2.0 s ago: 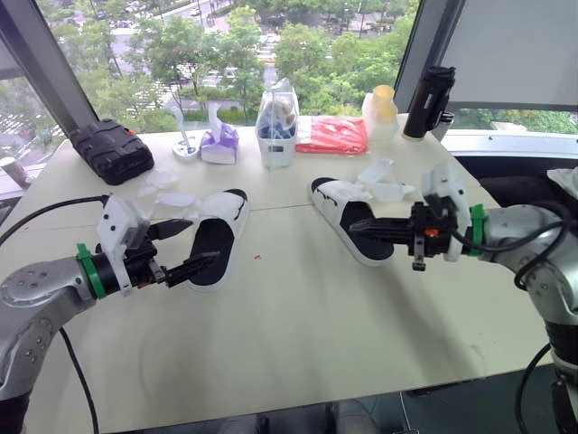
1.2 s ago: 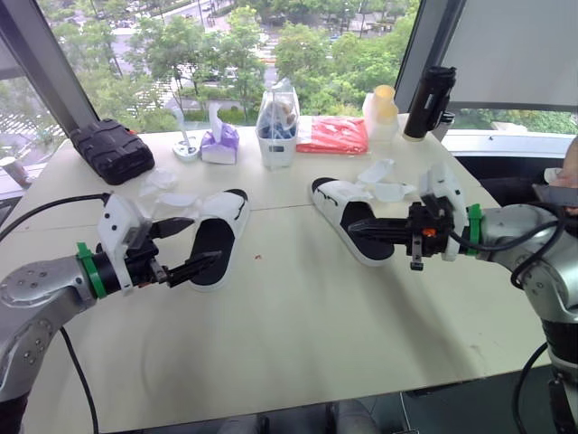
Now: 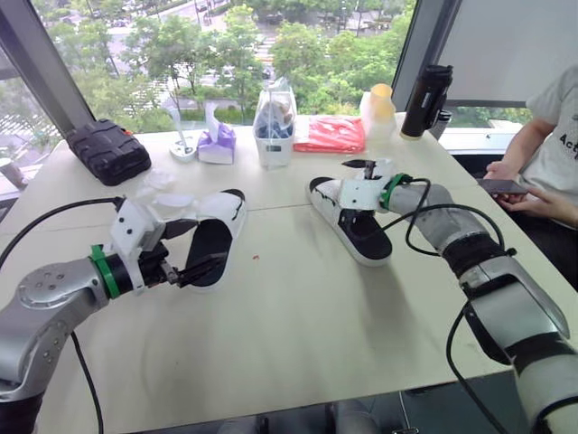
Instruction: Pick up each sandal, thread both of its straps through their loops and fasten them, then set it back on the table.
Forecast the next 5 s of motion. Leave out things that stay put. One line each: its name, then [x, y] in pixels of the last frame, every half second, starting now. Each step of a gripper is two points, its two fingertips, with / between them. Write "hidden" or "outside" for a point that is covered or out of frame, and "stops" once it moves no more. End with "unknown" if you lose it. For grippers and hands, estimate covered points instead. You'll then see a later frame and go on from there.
white and black sandal: [350, 219] [350, 219] [350, 219] [346, 217] [329, 222] [321, 263] [317, 292] [314, 294] [313, 294] [315, 294] [317, 295]
left gripper: [199, 222]/[227, 255] [199, 222]/[227, 255] [206, 223]/[232, 256] [206, 225]/[232, 258] [206, 219]/[233, 252] [210, 213]/[235, 246] [213, 212]/[239, 246] [224, 236]/[242, 261] [241, 277]/[245, 285] [262, 293]/[262, 298] [283, 302]/[283, 307]
right gripper: [341, 164]/[343, 220] [350, 172]/[349, 216] [347, 175]/[343, 215] [334, 186]/[333, 204] [314, 206]/[319, 214] [306, 257]/[312, 260] [301, 288]/[307, 289] [314, 258]/[318, 274] [341, 205]/[342, 246] [342, 201]/[336, 239] [335, 210]/[322, 237]

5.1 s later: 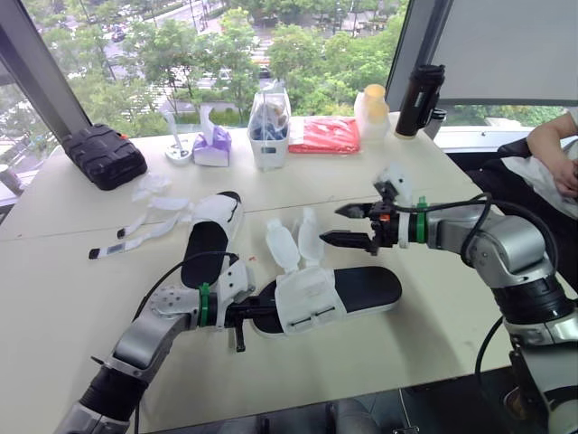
white and black sandal: [318, 295] [320, 294] [320, 293] [319, 292] [319, 292] [321, 294] [321, 296] [324, 297] stops
left gripper: [287, 304]/[287, 309] [288, 303]/[288, 308] [290, 302]/[290, 307] [290, 303]/[290, 308] [290, 304]/[290, 309] [291, 304]/[291, 309] [290, 302]/[290, 307] [293, 307]/[293, 312] [295, 311]/[295, 316] [298, 314]/[298, 320] [300, 313]/[300, 319]
right gripper: [334, 212]/[319, 237] [314, 220]/[312, 222] [289, 218]/[286, 220] [283, 200]/[280, 202] [276, 183]/[275, 184] [301, 233]/[301, 244] [319, 319]/[327, 353] [324, 332]/[329, 355] [329, 344]/[330, 357] [330, 340]/[328, 344] [312, 269]/[311, 272]

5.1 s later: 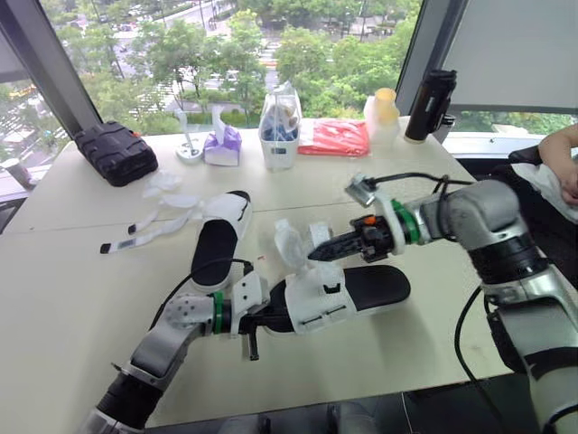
right gripper: [309, 255]/[307, 258] [309, 271]/[307, 274] [307, 277]/[305, 280] [305, 282]/[303, 284] [306, 279]/[304, 282] [304, 273]/[302, 276] [304, 277]/[302, 279] [306, 278]/[304, 281] [310, 283]/[308, 286] [314, 294]/[312, 297] [323, 312]/[322, 315]

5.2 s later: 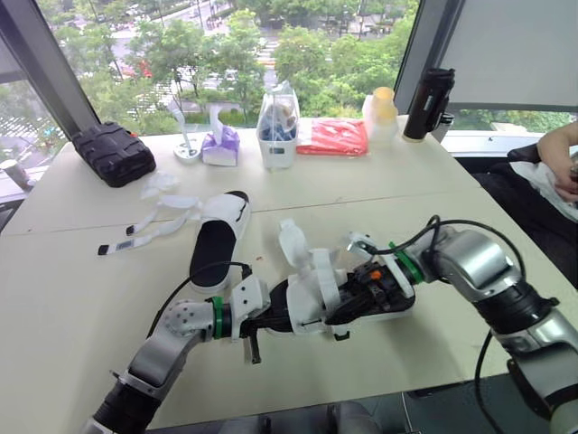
right gripper: [327, 319]/[325, 323] [326, 327]/[324, 331] [326, 335]/[323, 338] [325, 343]/[322, 346] [346, 376]/[345, 381] [359, 392]/[359, 400] [342, 340]/[340, 349] [324, 288]/[321, 299] [310, 266]/[306, 269] [304, 248]/[305, 252] [309, 260]/[306, 264]

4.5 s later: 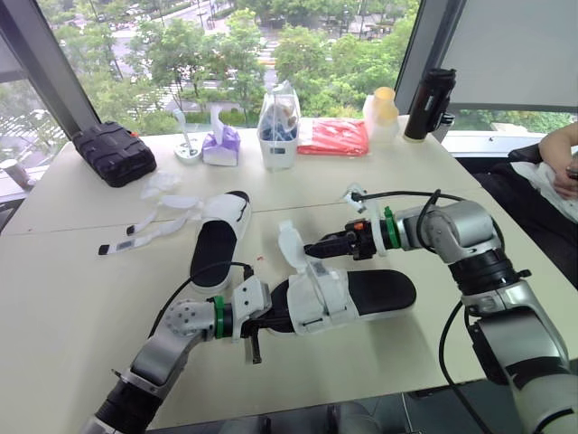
right gripper: [304, 248]/[305, 252] [309, 260]/[306, 264] [310, 250]/[307, 254] [311, 240]/[309, 243] [313, 236]/[311, 239] [318, 254]/[315, 257] [328, 247]/[320, 256] [326, 236]/[319, 244] [310, 248]/[307, 251] [286, 260]/[282, 265] [270, 248]/[266, 253]

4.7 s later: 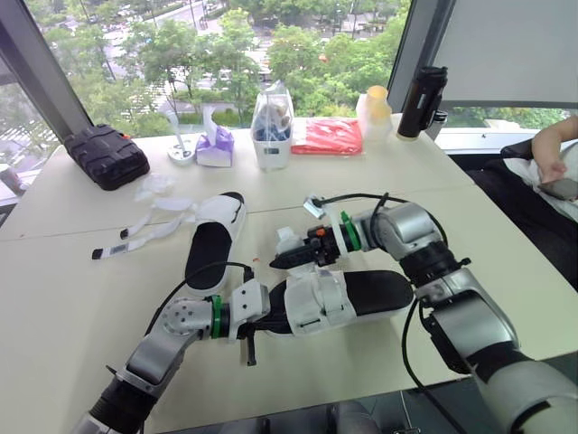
white and black sandal: [332, 298] [332, 298] [332, 298] [337, 301] [344, 307] [340, 308] [341, 308] [338, 306] [333, 304] stops
left gripper: [299, 321]/[299, 326] [299, 321]/[299, 326] [299, 321]/[299, 326] [301, 321]/[301, 327] [303, 322]/[303, 327] [302, 324]/[302, 329] [301, 325]/[301, 331] [302, 332]/[302, 337] stops
right gripper: [274, 259]/[269, 265] [267, 241]/[263, 245] [260, 223]/[257, 225] [277, 251]/[274, 254] [309, 312]/[306, 316] [311, 333]/[328, 386] [368, 344]/[385, 397] [353, 345]/[352, 383] [333, 349]/[331, 356] [305, 320]/[302, 324] [284, 302]/[282, 305]

